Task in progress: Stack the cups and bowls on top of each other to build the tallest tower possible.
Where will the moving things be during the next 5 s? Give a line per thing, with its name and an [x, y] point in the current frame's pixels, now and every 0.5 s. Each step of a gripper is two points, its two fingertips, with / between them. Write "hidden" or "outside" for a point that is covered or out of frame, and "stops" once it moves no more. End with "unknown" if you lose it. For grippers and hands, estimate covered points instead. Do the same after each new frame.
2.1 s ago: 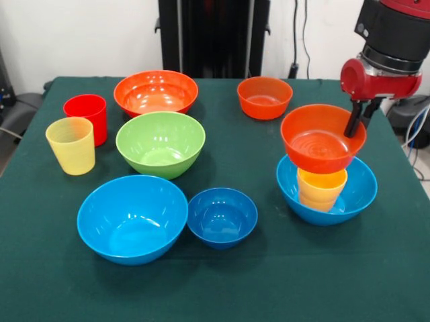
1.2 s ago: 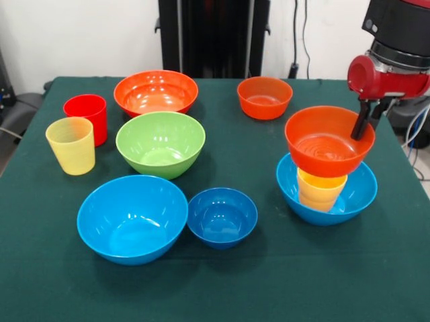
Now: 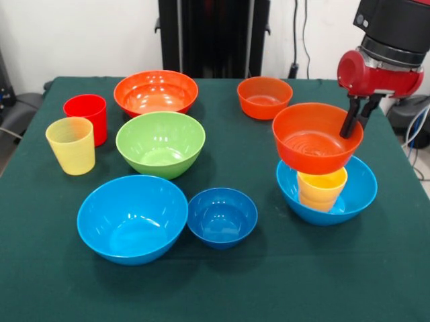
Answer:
translucent orange bowl: [317, 138] [318, 140] [318, 143] [319, 145] [323, 145] [330, 145] [332, 145] [330, 145] [330, 149] [331, 152] [330, 152]
gripper: [353, 139]/[353, 139] [354, 140]/[354, 140] [353, 143]/[353, 143] [353, 145]/[353, 145] [358, 146]/[358, 146] [367, 145]/[367, 145] [369, 145]/[369, 145] [366, 145]/[366, 145] [367, 148]/[367, 148] [367, 152]/[367, 152] [366, 152]/[366, 152]

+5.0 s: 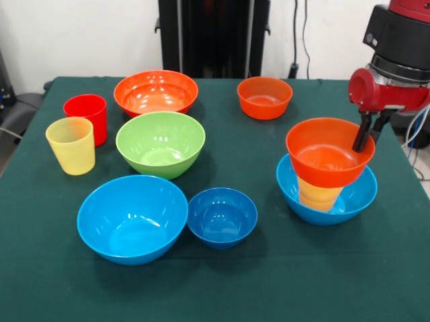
translucent orange bowl: [330, 152] [325, 152] [320, 156] [314, 164] [309, 169] [310, 164] [304, 167] [302, 168] [305, 166] [311, 161] [313, 160]
gripper: [366, 152]/[366, 152] [358, 153]/[358, 153] [355, 153]/[355, 153] [366, 153]/[344, 153] [351, 152]/[348, 152] [347, 153]/[347, 153] [356, 153]/[338, 152] [356, 153]/[334, 153] [349, 152]/[336, 152] [347, 151]/[347, 151] [349, 151]/[349, 151]

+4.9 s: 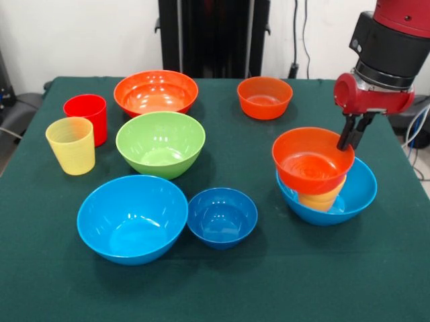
translucent orange bowl: [313, 160] [314, 160] [319, 156] [320, 153] stops
gripper: [349, 151]/[349, 151] [351, 149]/[351, 149] [358, 145]/[358, 145] [356, 142]/[356, 142] [358, 139]/[355, 139] [370, 139]/[347, 140] [367, 140]/[344, 141] [367, 140]/[344, 141] [371, 128]/[348, 128] [374, 105]/[350, 105] [304, 77]/[276, 75]

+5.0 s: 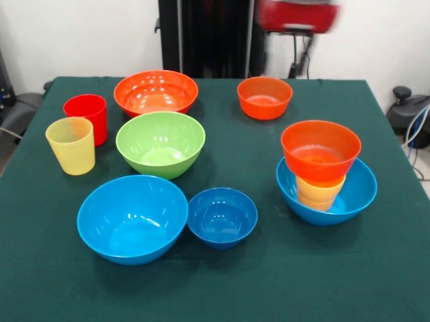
green bowl: [161, 145] [161, 145] [161, 145] [161, 145] [156, 147] [146, 154] [145, 162] stops
large blue bowl: [132, 219] [132, 219] [132, 219] [132, 219] [132, 219] [132, 225] [130, 237] stops
gripper: [304, 77]/[276, 75] [202, 75]/[177, 73] [198, 81]/[175, 82] [194, 98]/[174, 101] [172, 112]/[151, 115] [151, 123]/[130, 127] [148, 125]/[127, 130] [145, 116]/[122, 121] [136, 112]/[111, 116] [114, 118]/[87, 121] [99, 127]/[73, 131]

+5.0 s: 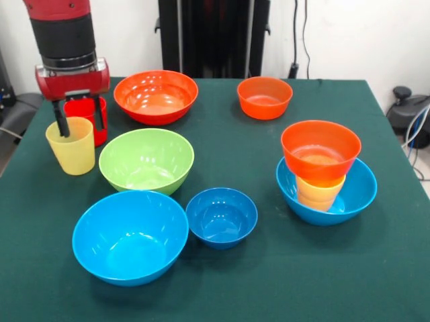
green bowl: [146, 162] [146, 162] [163, 147] [179, 143] stops
pale yellow cup: [73, 146] [75, 146] [84, 153] [82, 152] [79, 152] [93, 122] [159, 76] [212, 35] [261, 10] [315, 18] [340, 45]
gripper: [100, 129]/[75, 133] [115, 136]/[91, 141] [115, 144]/[115, 144] [114, 145]/[114, 145] [104, 137]/[104, 137] [114, 96]/[114, 96] [184, 47]/[184, 47] [243, 1]/[243, 1] outside outside [372, 18]/[372, 18]

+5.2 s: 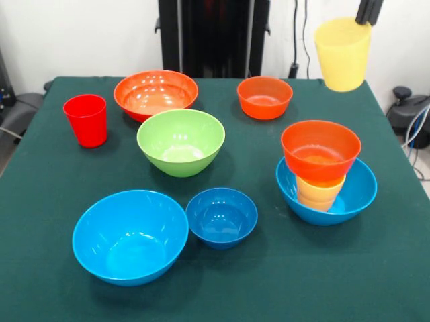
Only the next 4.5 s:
pale yellow cup: [343, 54] [322, 70] [310, 75] [325, 67] [347, 49] [352, 38] [336, 46] [316, 66] [302, 80] [303, 89]
gripper: [371, 24]/[371, 24] [346, 44]/[346, 44] [329, 53]/[329, 53] [350, 44]/[350, 44] [377, 21]/[377, 21] [385, 7]/[385, 7] [365, 17]/[365, 17] [347, 40]/[347, 40] [327, 58]/[327, 58] [329, 68]/[329, 68]

